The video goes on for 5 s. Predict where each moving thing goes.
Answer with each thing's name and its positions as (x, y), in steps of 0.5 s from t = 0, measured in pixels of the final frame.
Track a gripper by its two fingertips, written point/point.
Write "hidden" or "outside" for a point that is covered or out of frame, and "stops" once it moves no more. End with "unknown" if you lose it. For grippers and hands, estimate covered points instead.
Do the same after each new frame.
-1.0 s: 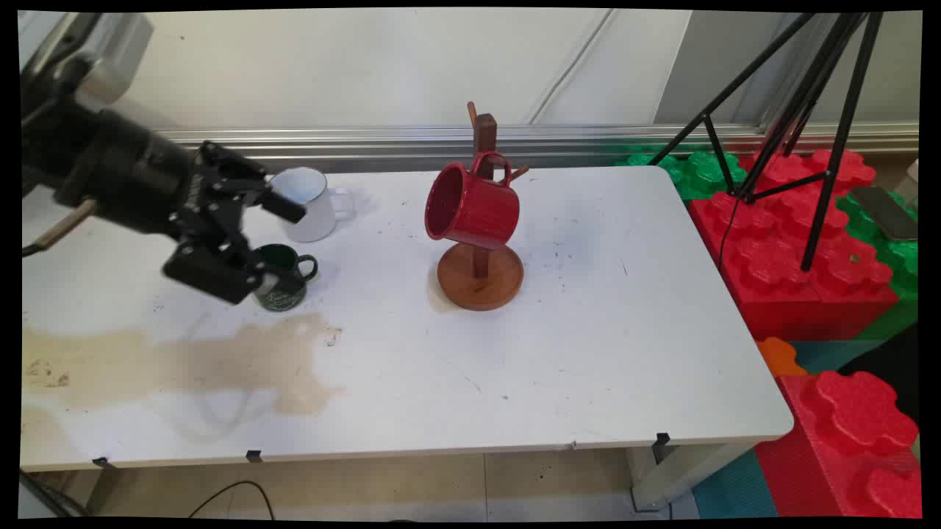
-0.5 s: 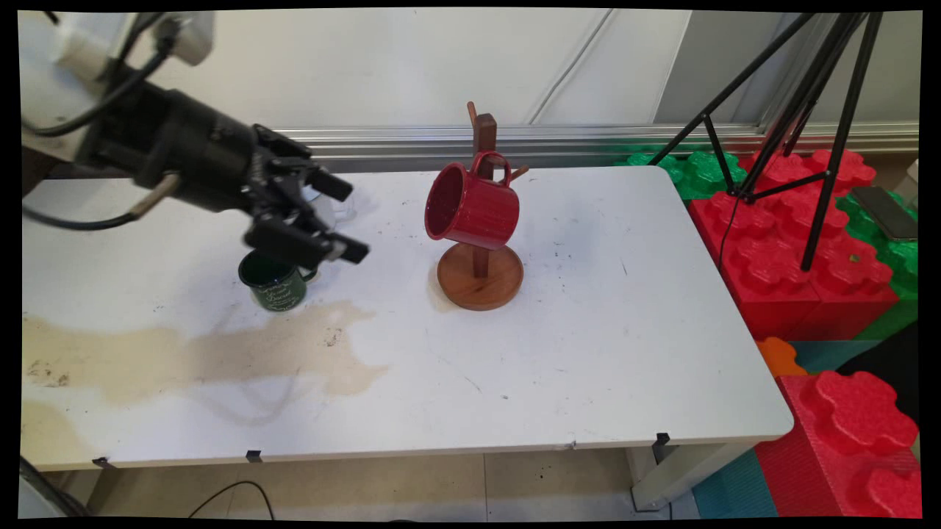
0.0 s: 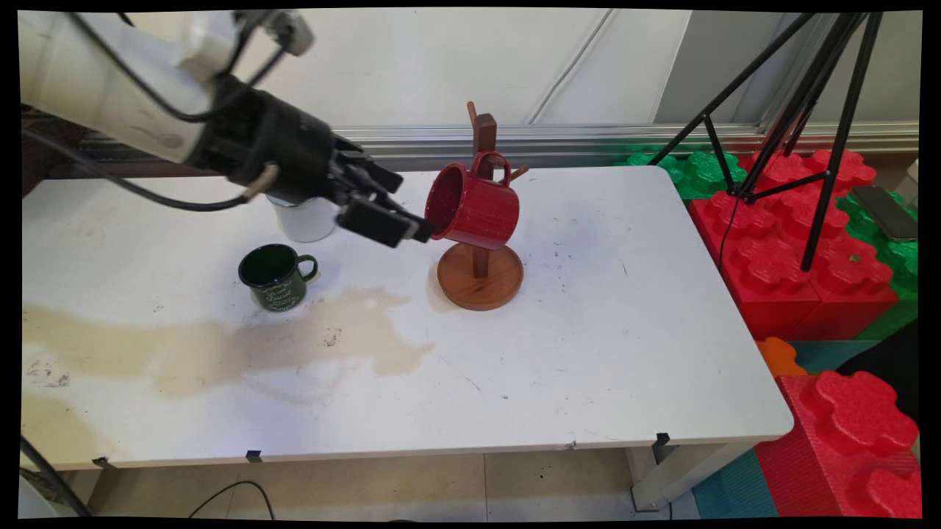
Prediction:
red mug: (473, 204) (473, 204) (473, 204) (473, 204) (475, 195) (478, 191) (481, 196) (466, 216) (405, 240) (339, 273) (337, 292)
black robot gripper: (432, 232)/(401, 182) (476, 232)/(450, 192) (502, 239)/(476, 199) (509, 238)/(492, 212) (501, 223)/(494, 212) (496, 215)/(490, 206) (498, 223)/(492, 214) (476, 246)/(471, 236) (408, 272)/(404, 263) (336, 304)/(334, 295) (334, 323)/(332, 314)

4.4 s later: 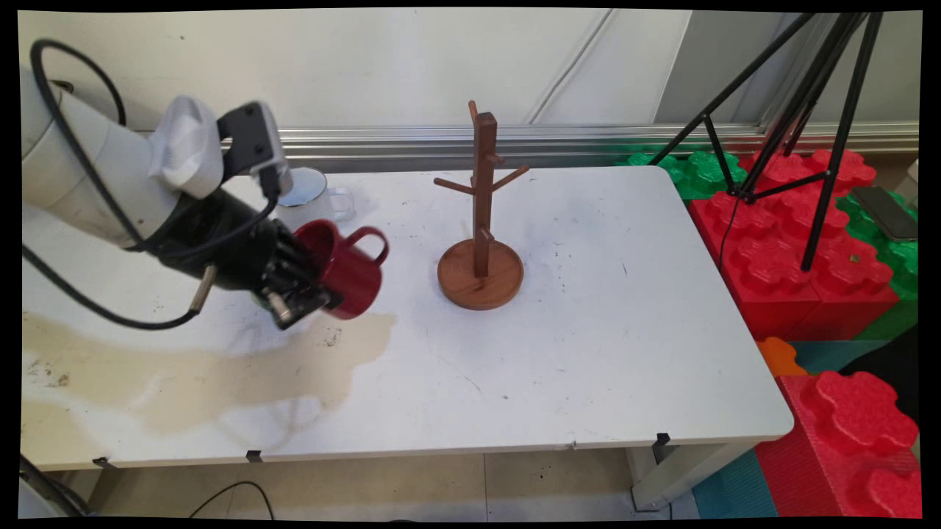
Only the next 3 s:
red mug: (340, 269) (338, 288) (336, 307) (341, 318) (348, 322) stops
black robot gripper: (337, 300)/(334, 291) (335, 319)/(333, 310) (333, 339)/(331, 329) (339, 349)/(337, 339) (346, 352)/(345, 341) stops

